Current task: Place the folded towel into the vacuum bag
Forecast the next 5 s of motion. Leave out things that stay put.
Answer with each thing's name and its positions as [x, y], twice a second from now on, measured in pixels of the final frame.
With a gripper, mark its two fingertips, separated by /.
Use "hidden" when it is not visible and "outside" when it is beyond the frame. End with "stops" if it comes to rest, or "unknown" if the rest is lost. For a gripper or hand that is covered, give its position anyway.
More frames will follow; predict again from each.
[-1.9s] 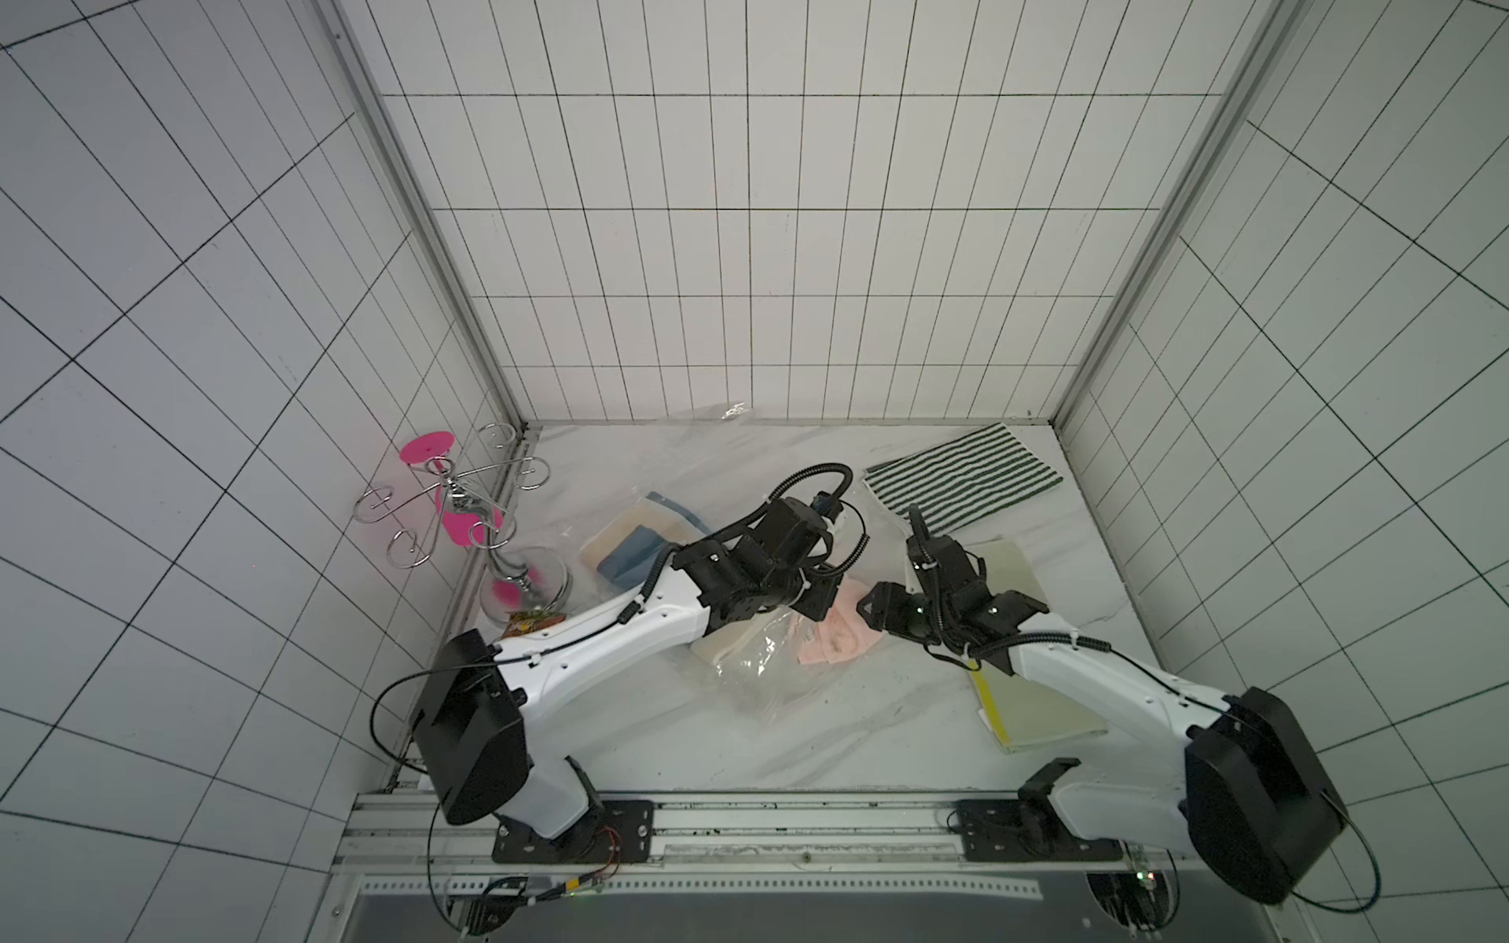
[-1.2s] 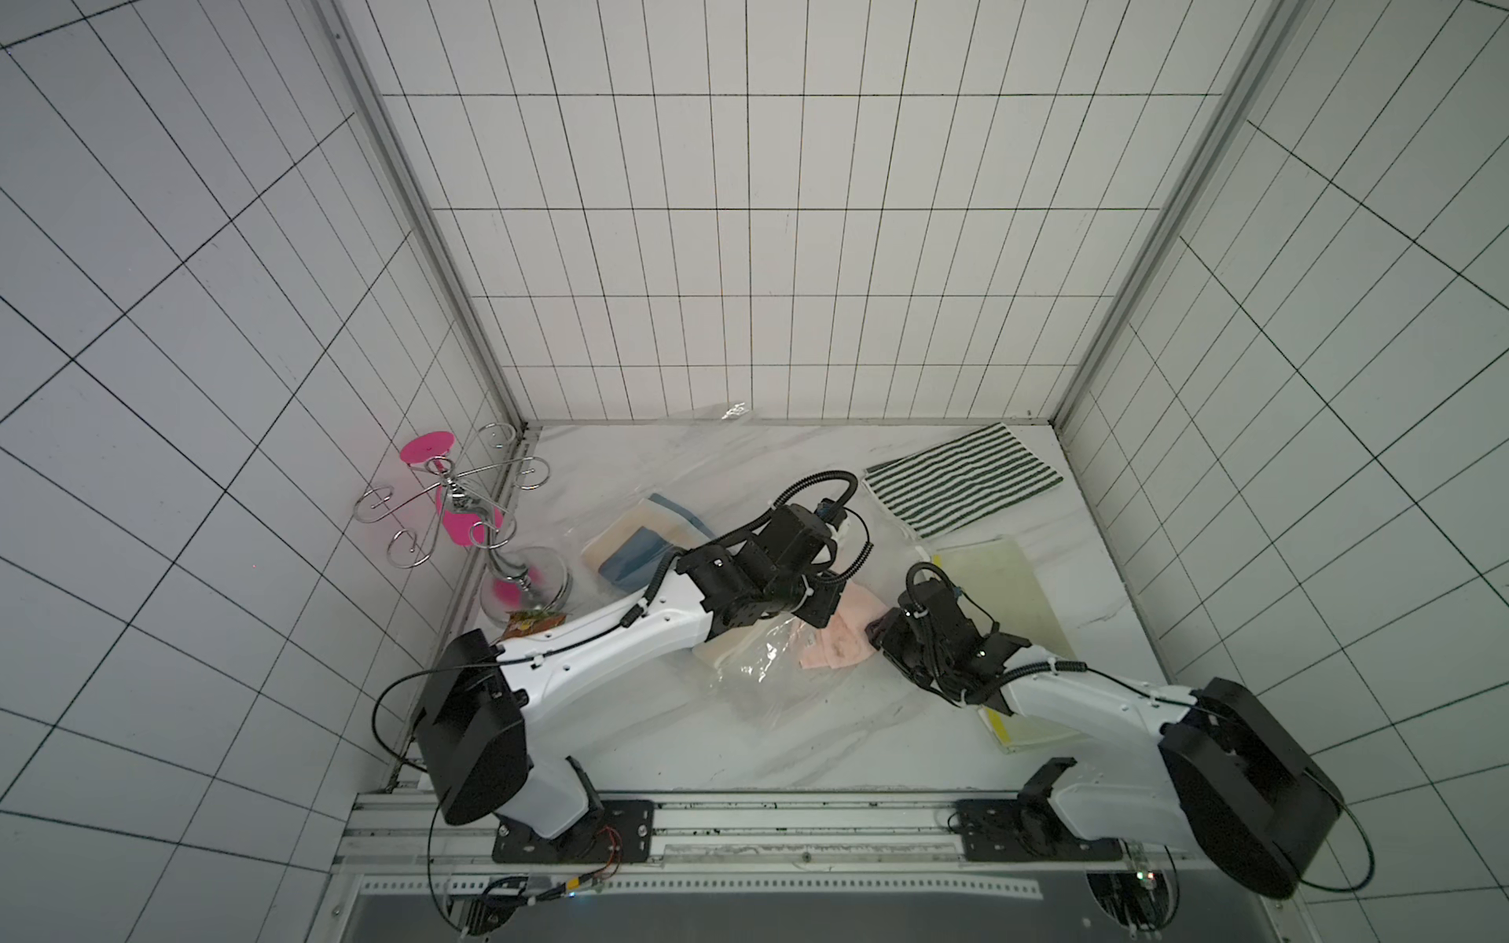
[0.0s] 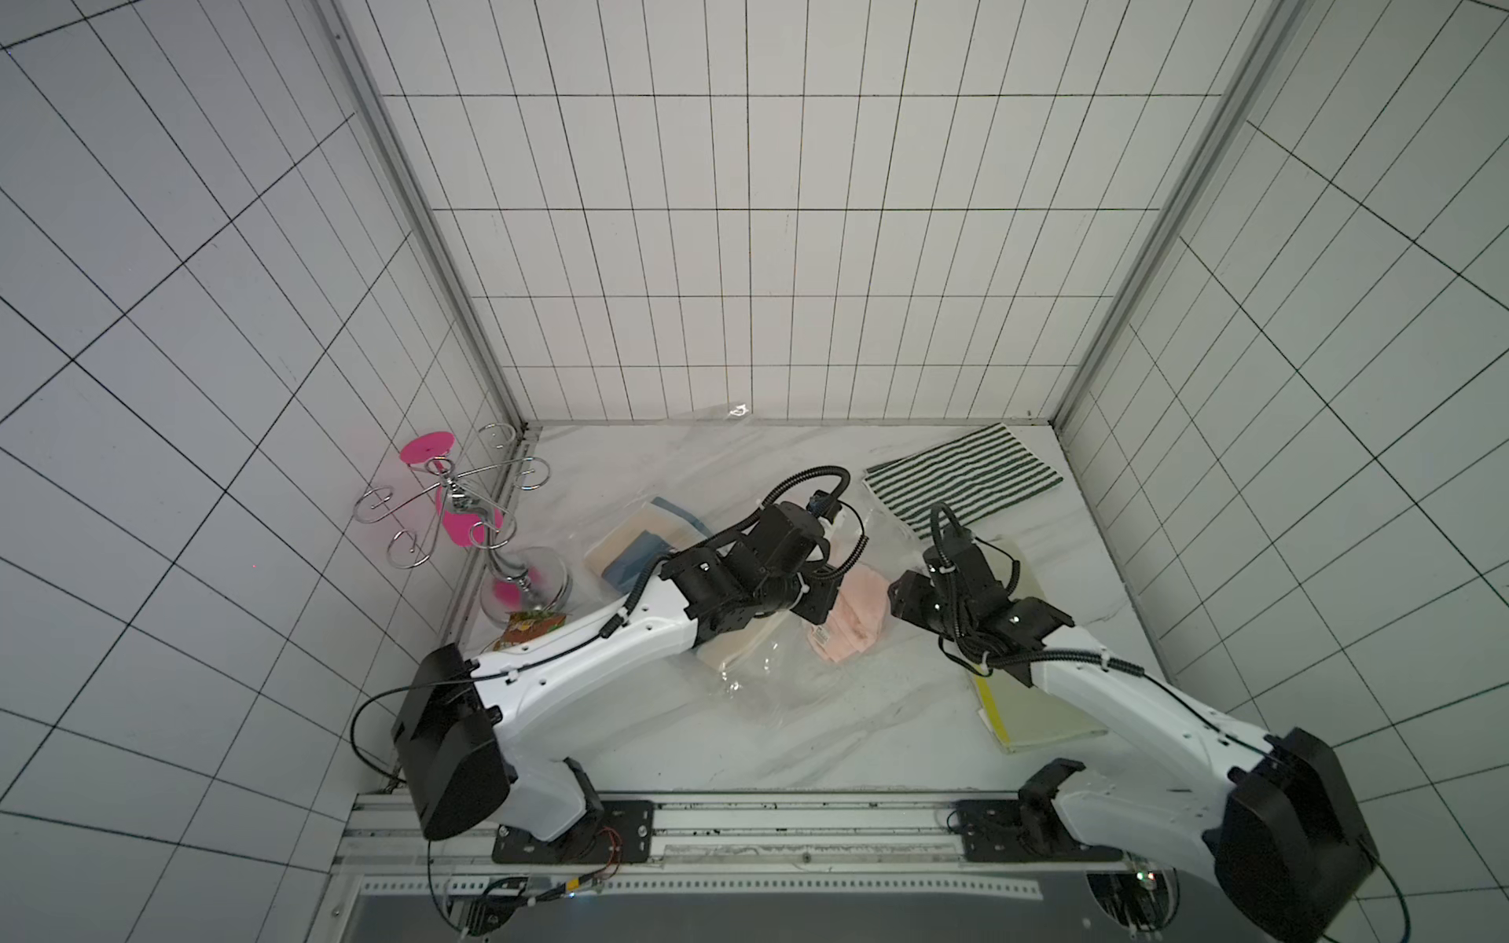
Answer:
pink towel: [830, 599] [806, 587] [788, 566] [793, 562] [798, 557] [805, 563] [803, 573] [783, 554] [758, 528] [749, 519] [765, 527]
robot's left gripper: [835, 580]/[835, 580] [840, 577]/[841, 578] [840, 575]/[841, 576] [844, 582]/[845, 583] [846, 589]/[847, 590] [859, 622]/[860, 622] [851, 603]/[852, 603] [839, 601]/[840, 601] [852, 609]/[852, 609] [851, 602]/[851, 602] [861, 623]/[862, 623]
robot's right gripper: [888, 592]/[914, 601] [828, 592]/[837, 598] [797, 565]/[807, 574] [766, 529]/[768, 531] [793, 548]/[805, 556] [824, 577]/[846, 590] [776, 575]/[801, 582] [766, 572]/[797, 574] [764, 551]/[768, 550] [765, 536]/[777, 534] [782, 546]/[799, 547]

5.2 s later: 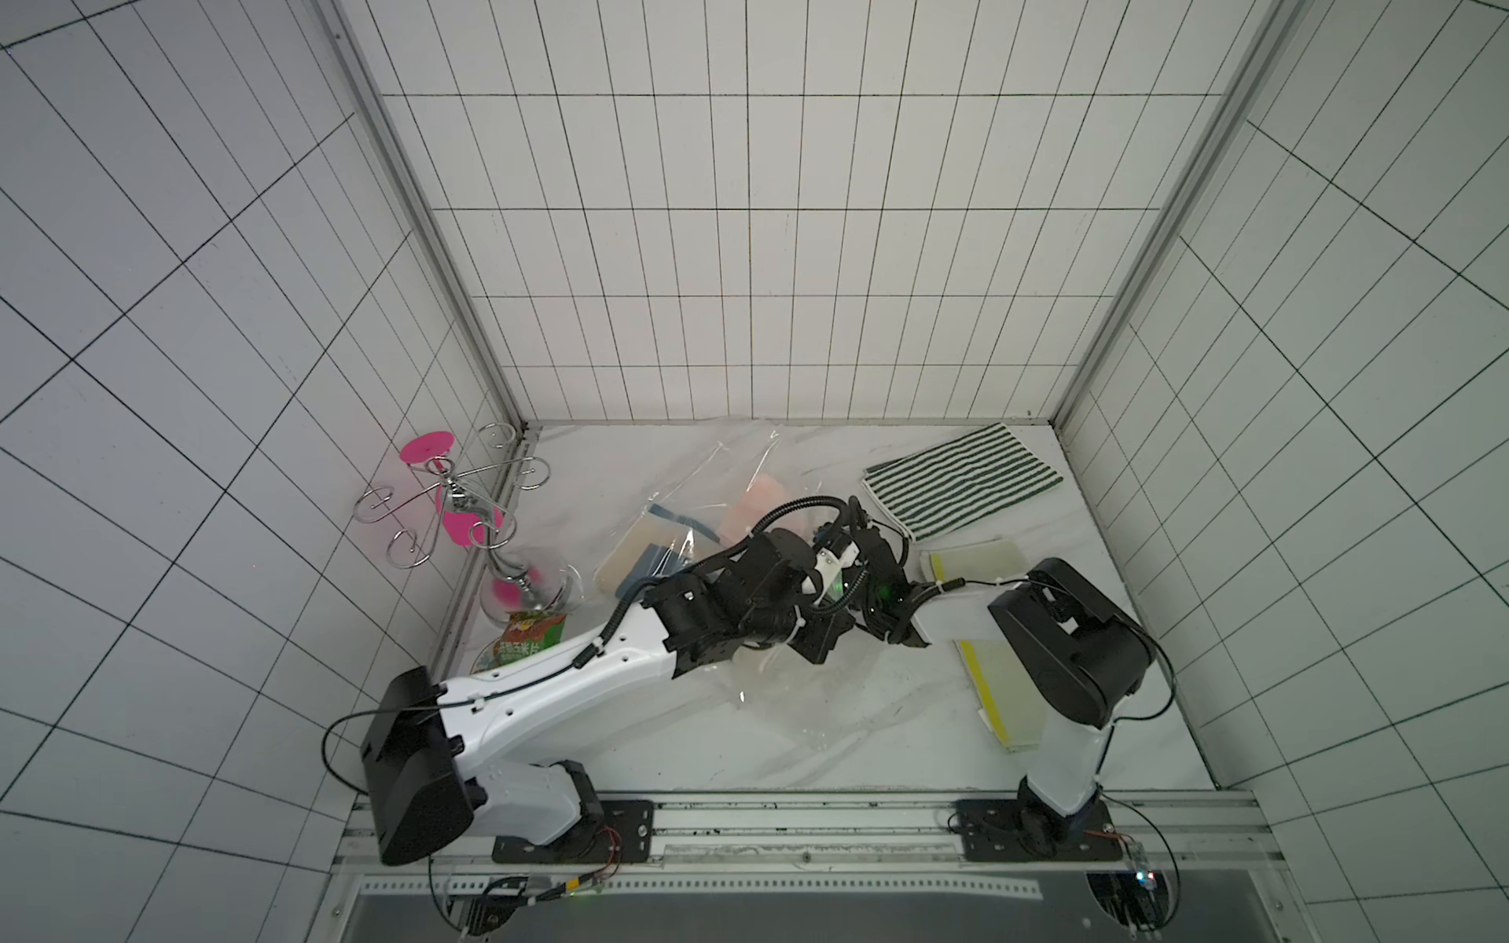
pink towel: [776, 530] [795, 571] [787, 559] [776, 551] [777, 553] [774, 552] [771, 552] [765, 548] [745, 534] [740, 533] [752, 540]
robot's left gripper: [850, 622]/[851, 622] [829, 622]/[830, 622] [849, 633]/[849, 634] [864, 661]/[864, 661] [853, 622]/[854, 623] stops
robot's right gripper: [793, 563]/[816, 568] [790, 593]/[820, 600] [826, 632]/[837, 636] [848, 560]/[860, 567] [809, 589]/[831, 595] [784, 571]/[817, 575] [778, 565]/[799, 563] [762, 561]/[791, 557] [763, 567]/[783, 564] [762, 545]/[768, 545] [771, 566]/[799, 566]

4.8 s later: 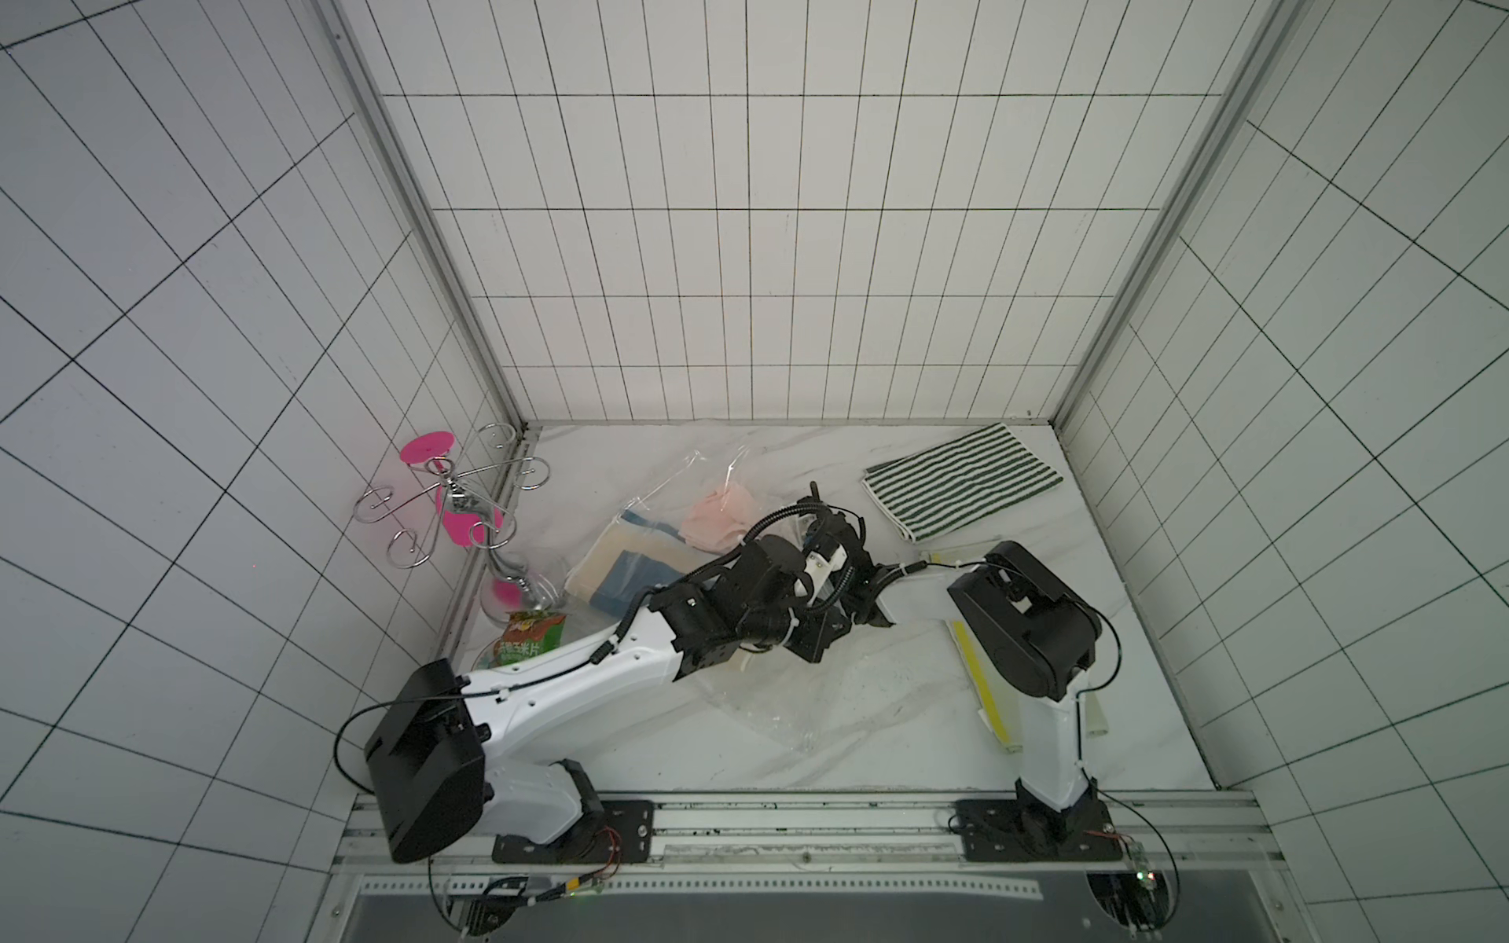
clear plastic vacuum bag: [729, 582] [738, 589] [738, 593] [738, 594] [738, 594] [759, 599] [782, 608] [753, 620] [724, 632] [728, 616] [743, 592]
pink towel: [740, 533] [769, 552] [782, 552] [782, 552] [778, 552] [801, 562] [827, 579] [800, 598] [773, 618] [772, 608] [785, 589]
blue and beige folded towel: [663, 596] [677, 599] [680, 599] [681, 599] [681, 599] [702, 602] [722, 607] [691, 611] [660, 615] [663, 594] [681, 554]
robot's left gripper: [849, 628]/[850, 628] [840, 615]/[843, 617] [789, 595]/[813, 606] [719, 644]/[748, 639] [673, 669]/[702, 654] [651, 671]/[675, 652] [658, 604]/[680, 584] [665, 569]/[691, 552] [656, 647]/[683, 629] [654, 619]/[678, 600] [677, 572]/[707, 562]
robot's right gripper: [760, 556]/[782, 556] [795, 606]/[817, 612] [882, 639]/[908, 654] [898, 570]/[933, 586] [890, 508]/[909, 533] [878, 521]/[879, 523] [927, 575]/[929, 577] [865, 628]/[868, 631] [867, 595]/[893, 610] [834, 561]/[842, 564] [863, 555]/[882, 563]

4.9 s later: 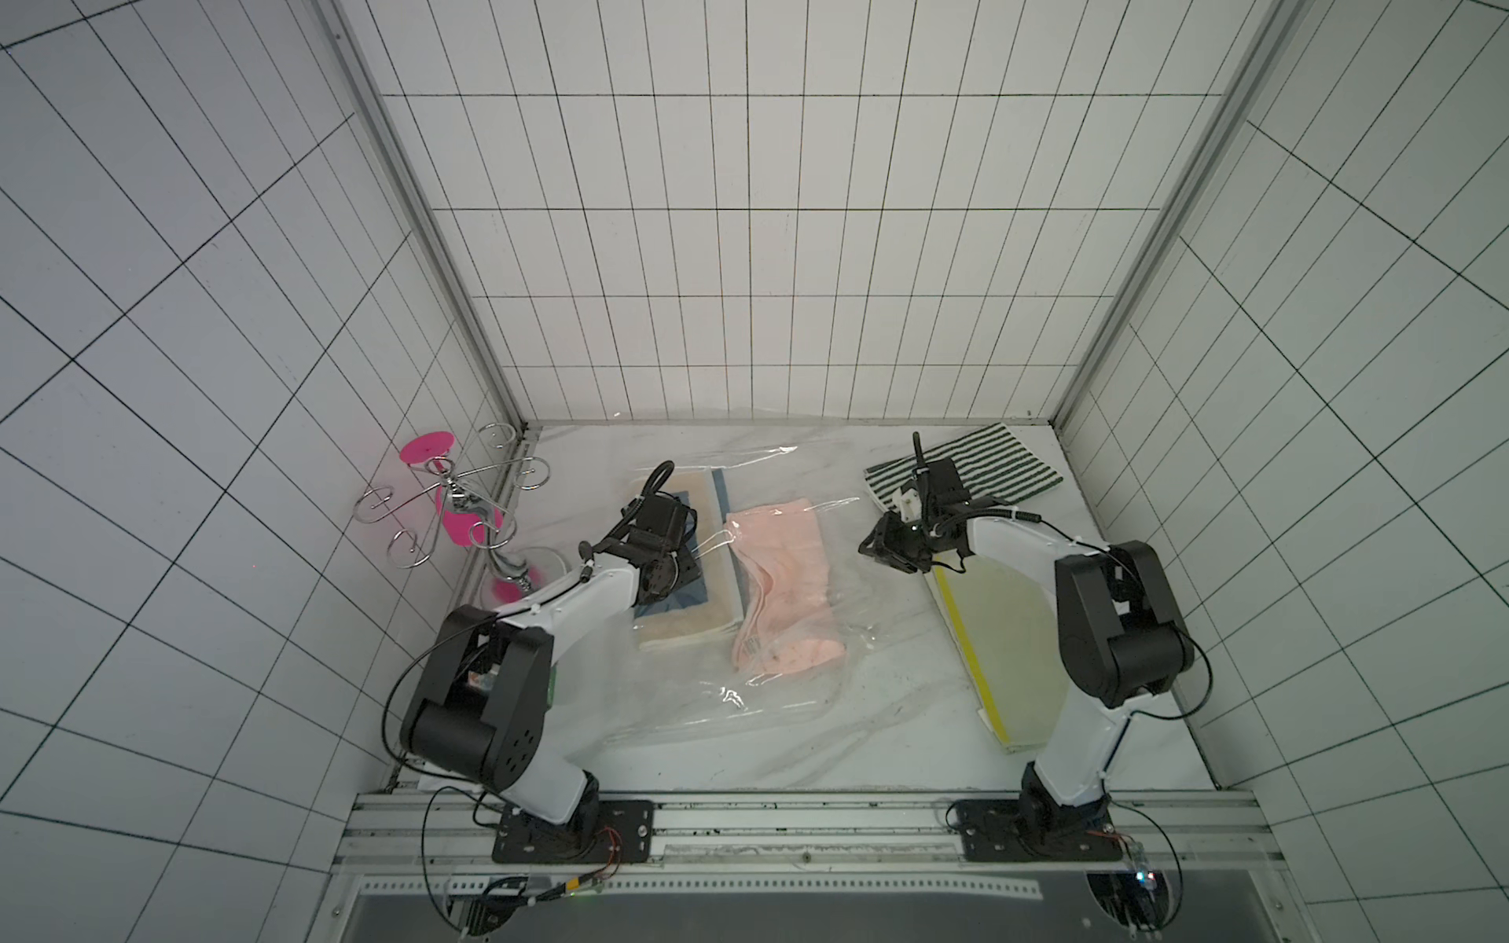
clear plastic vacuum bag: [743, 592] [743, 592] [743, 591] [740, 586] [743, 575] [753, 566] [761, 562] [764, 563] [752, 559] [754, 564] [762, 573]
pink towel: [785, 589] [785, 589] [785, 589] [779, 588] [790, 566] [793, 548] [795, 539] [797, 542] [806, 556] [795, 568] [788, 578]
pale green towel with yellow edge: [1014, 641] [1014, 641] [1014, 641] [1014, 641] [1014, 641] [1014, 641] [1014, 641] [1014, 641] [1014, 641] [995, 642] [971, 644]
robot's left gripper: [663, 580]/[689, 565] [735, 634]/[781, 656] [733, 622]/[734, 623] [753, 586]/[753, 586] [766, 589]/[767, 589] [774, 592]/[775, 592] [786, 582]/[786, 582] [780, 582]/[781, 582] [750, 570]/[751, 570] [729, 568]/[752, 574] [804, 585]/[832, 598]
robot's right gripper: [859, 549]/[874, 558] [861, 615]/[884, 616] [826, 686]/[832, 684] [754, 668]/[755, 667] [778, 613]/[805, 603] [782, 601]/[789, 600] [798, 577]/[805, 577] [798, 602]/[829, 602] [907, 622]/[946, 637] [945, 631]/[980, 645] [896, 616]/[928, 630]

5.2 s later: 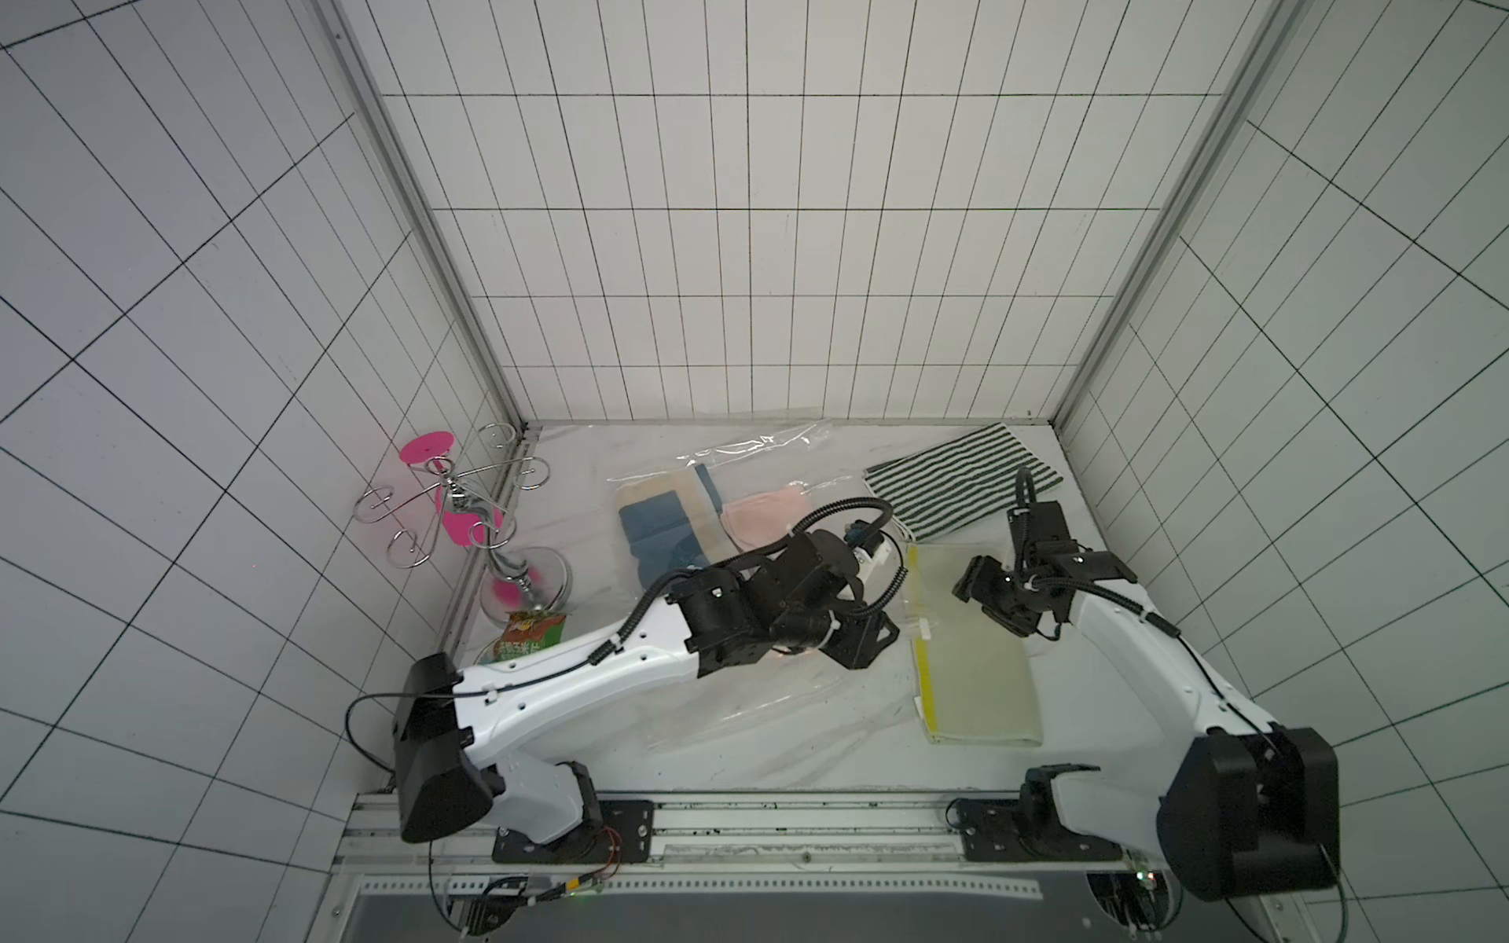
pale green towel with yellow edge: [971, 644] [971, 644] [984, 649] [1016, 662] [1002, 667] [1008, 669] [1006, 670] [993, 672] [982, 680] stops
robot's left gripper: [867, 618]/[896, 634] [933, 657]/[961, 670] [984, 625]/[1010, 635] [934, 653]/[958, 661] [953, 665]/[965, 667] [943, 666]/[959, 669] [923, 617]/[939, 622] [831, 610]/[848, 614] [810, 619]/[827, 622] [796, 616]/[813, 618] [781, 621]/[802, 625]
robot's right gripper: [955, 592]/[990, 614] [1003, 614]/[1037, 641] [1031, 639]/[1033, 642] [1059, 649]/[1062, 652] [1016, 635]/[1021, 637] [1002, 636]/[1007, 638] [1047, 620]/[1052, 622] [1007, 637]/[1012, 637] [974, 638]/[978, 637] [925, 662]/[952, 663] [915, 660]/[949, 665]

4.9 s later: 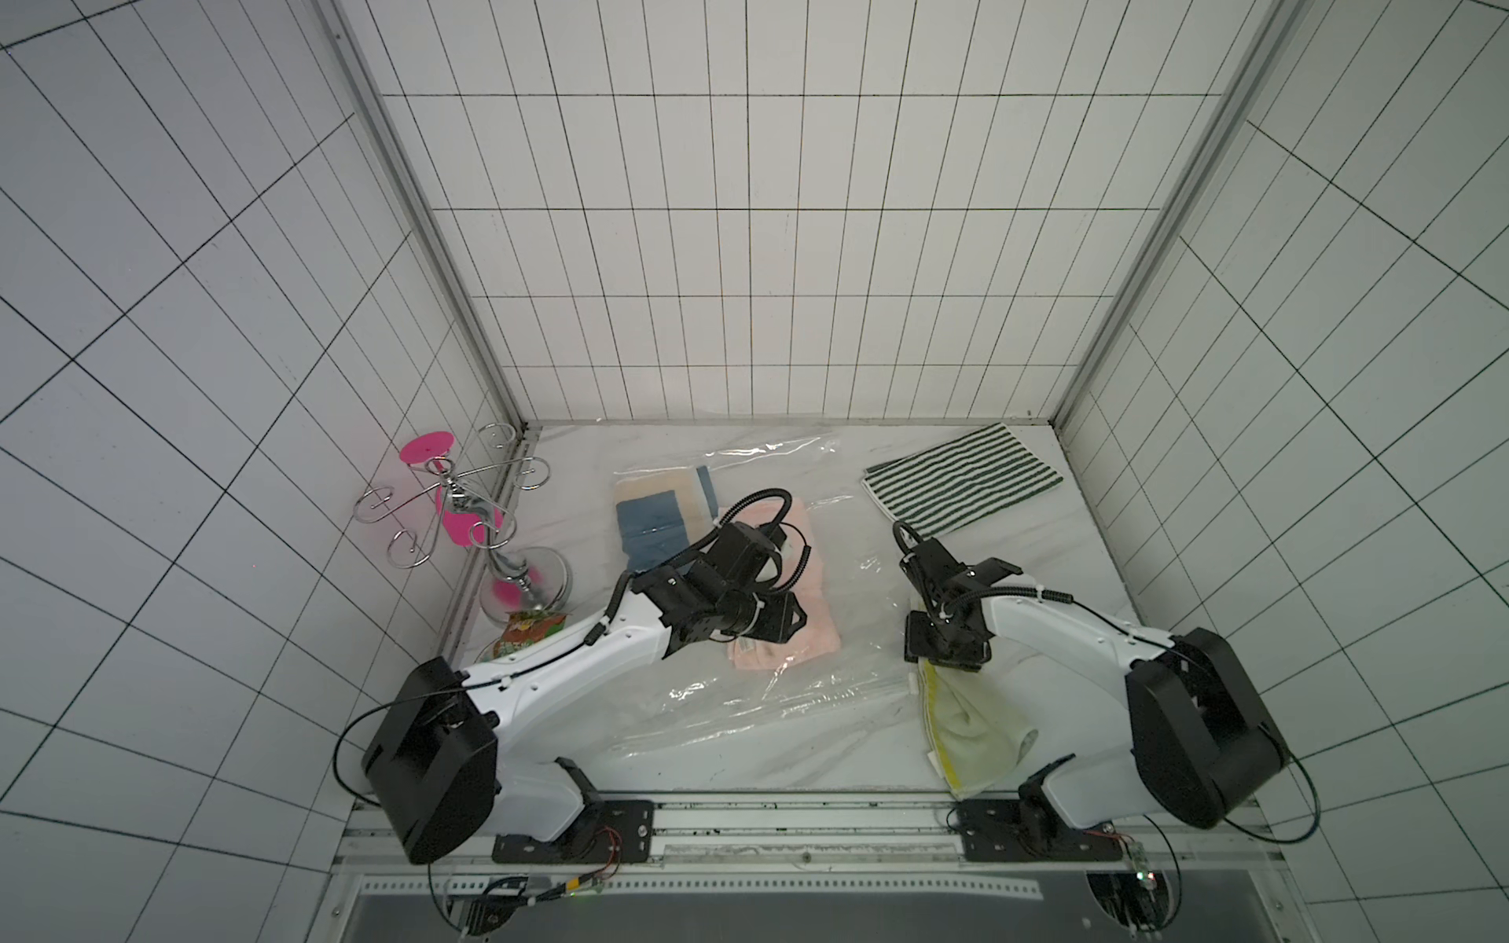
clear plastic vacuum bag: [762, 592] [762, 592] [764, 587] [763, 585] [756, 578] [747, 566] [745, 559] [744, 552] [740, 544] [729, 530] [727, 530]
pink towel: [778, 585] [778, 585] [787, 585] [789, 576] [785, 565] [780, 556] [775, 551] [775, 552] [773, 554] [759, 542] [754, 537]
pale green towel with yellow edge: [971, 688] [985, 670] [997, 650] [1002, 638] [1000, 638] [997, 641] [992, 643] [954, 668] [876, 675] [819, 645] [821, 638]
robot's left gripper: [787, 617]/[804, 620] [764, 641]/[792, 646] [817, 606]/[844, 609] [804, 677]/[838, 711] [781, 671]/[808, 713] [789, 661]/[791, 663] [782, 641]/[783, 642] [785, 582]/[786, 582] [778, 525]/[778, 525] [776, 480]/[777, 480] [794, 487]/[795, 487]
robot's right gripper: [911, 658]/[948, 664] [950, 654]/[955, 655] [996, 605]/[1003, 607] [999, 605]/[1006, 607] [994, 609]/[1001, 611] [992, 610]/[998, 612] [987, 609]/[994, 611] [940, 627]/[946, 628] [853, 680]/[859, 678] [780, 618]/[785, 616] [801, 614]/[806, 612]

